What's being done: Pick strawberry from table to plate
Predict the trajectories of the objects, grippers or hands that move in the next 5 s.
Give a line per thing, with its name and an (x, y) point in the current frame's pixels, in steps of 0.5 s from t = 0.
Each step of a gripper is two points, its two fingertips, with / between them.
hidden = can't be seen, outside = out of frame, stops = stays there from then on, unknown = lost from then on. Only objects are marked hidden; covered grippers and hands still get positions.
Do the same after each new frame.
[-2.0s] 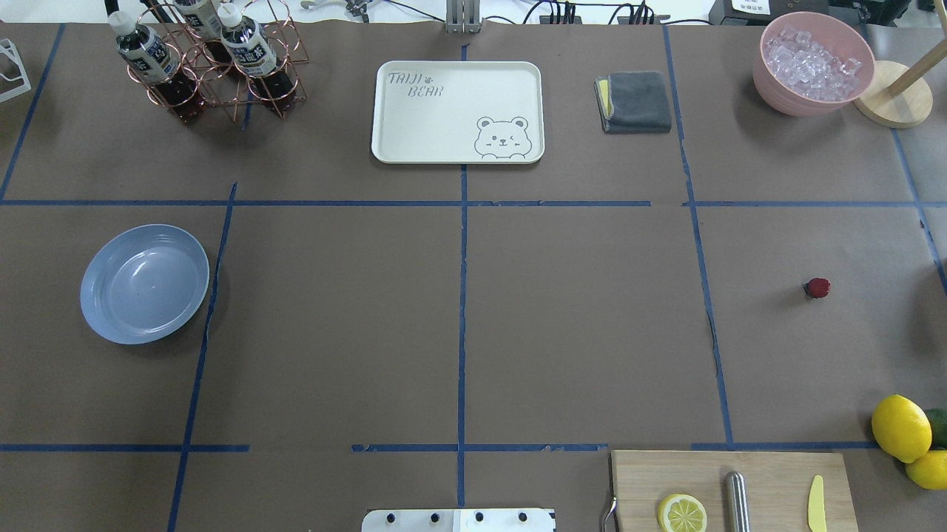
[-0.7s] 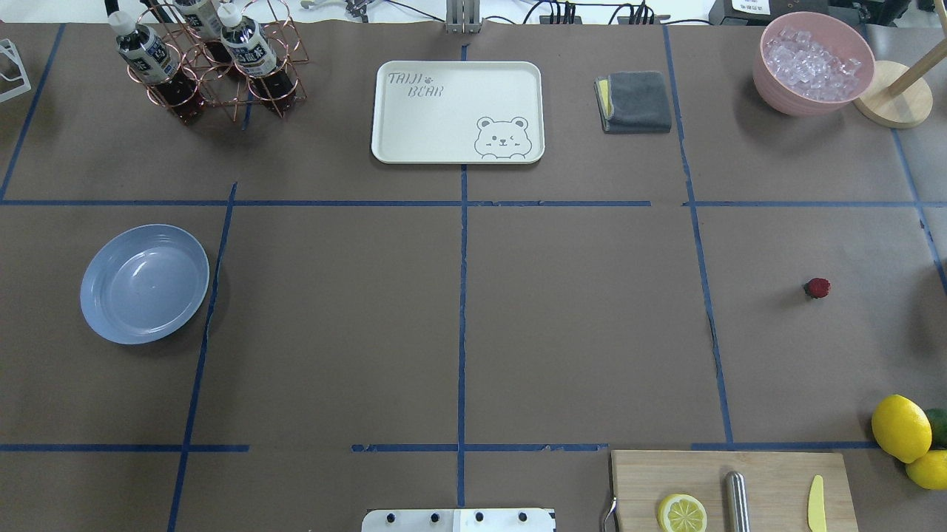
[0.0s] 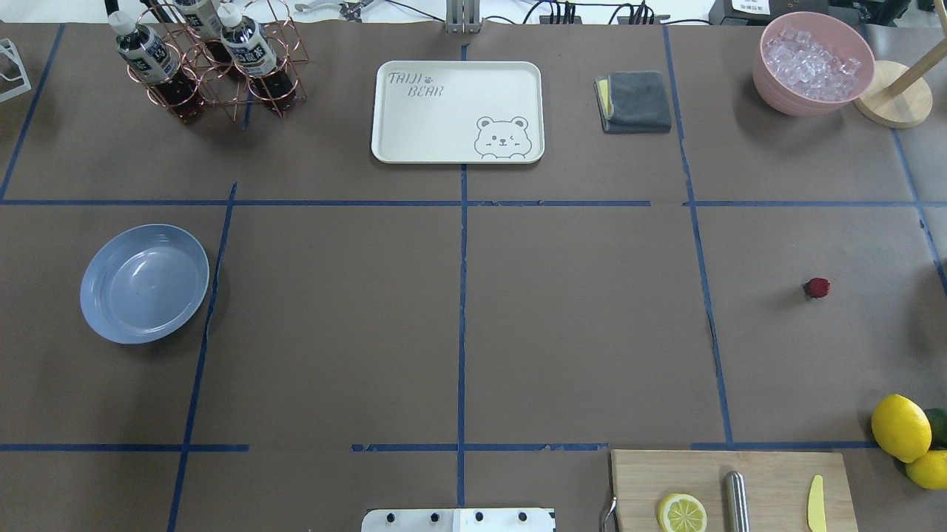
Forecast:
blue plate: (145, 284) (145, 284) (145, 284) (146, 283) (155, 278) (284, 280) (413, 282) (459, 300) stops
robot's left gripper: outside outside/(28, 277) (66, 274)/(105, 277) (77, 278)/(112, 281) (104, 276)/(106, 276) (195, 250)/(198, 250) (348, 295)/(350, 294) (404, 314)/(406, 313) (404, 315)/(407, 314) (389, 312)/(421, 303) (378, 290)/(418, 277)
robot's right gripper: outside outside outside outside outside outside outside outside outside (935, 275)/outside (853, 286)/(903, 285)

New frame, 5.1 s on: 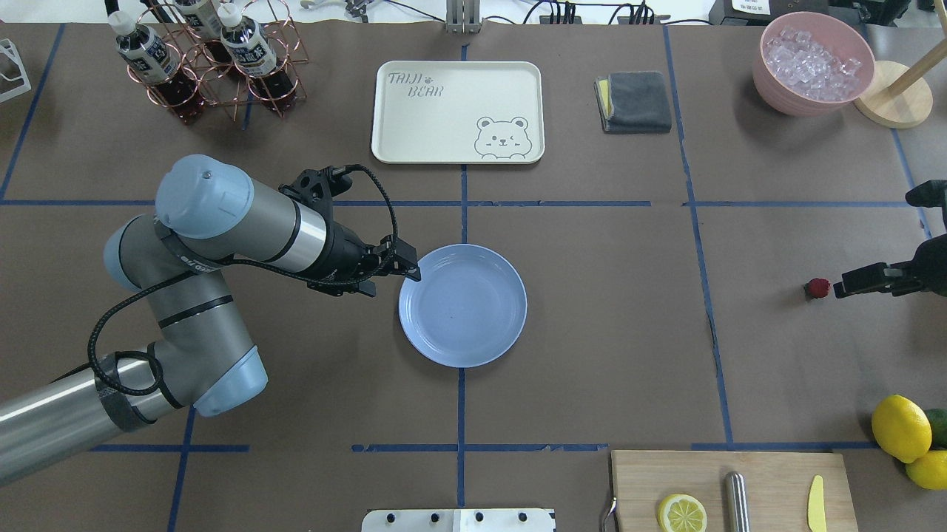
red strawberry: (817, 288) (817, 288) hidden (816, 288) (808, 283) (775, 280) (666, 286) (479, 310) hidden hidden hidden
robot's left gripper: (376, 290)/(416, 276) (375, 291)/(416, 276) (373, 291)/(416, 276) (373, 291)/(416, 275) (373, 289)/(417, 272) (367, 285)/(410, 269) (301, 262)/(343, 244) (213, 258)/(257, 247) (198, 255)/(242, 245) stops
robot's right gripper: (833, 291)/(885, 289) (799, 289)/(850, 287) (788, 293)/(838, 291) (787, 289)/(833, 286) (797, 288)/(817, 287) (767, 275)/(785, 276) (603, 287)/(620, 291) (459, 306)/(478, 312) (448, 301)/(466, 308) stops

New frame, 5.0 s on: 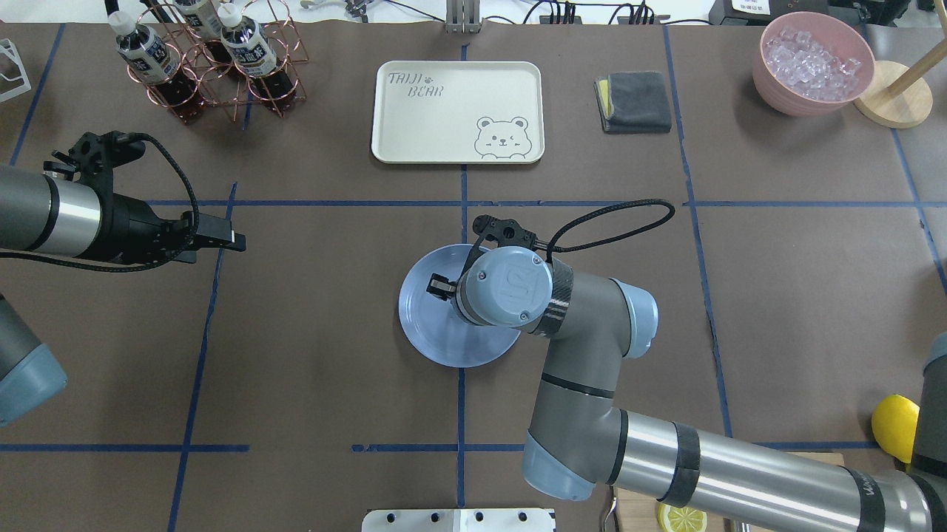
robot's left gripper: (199, 255)/(243, 244) (198, 255)/(243, 245) (198, 255)/(243, 245) (152, 257)/(198, 256) outside/(40, 259) outside outside outside outside outside outside
robot's right gripper: (453, 300)/(471, 307) (454, 302)/(472, 308) (438, 299)/(484, 316) (486, 272)/(541, 295) (716, 227)/(772, 236) (936, 222)/outside outside outside outside outside outside

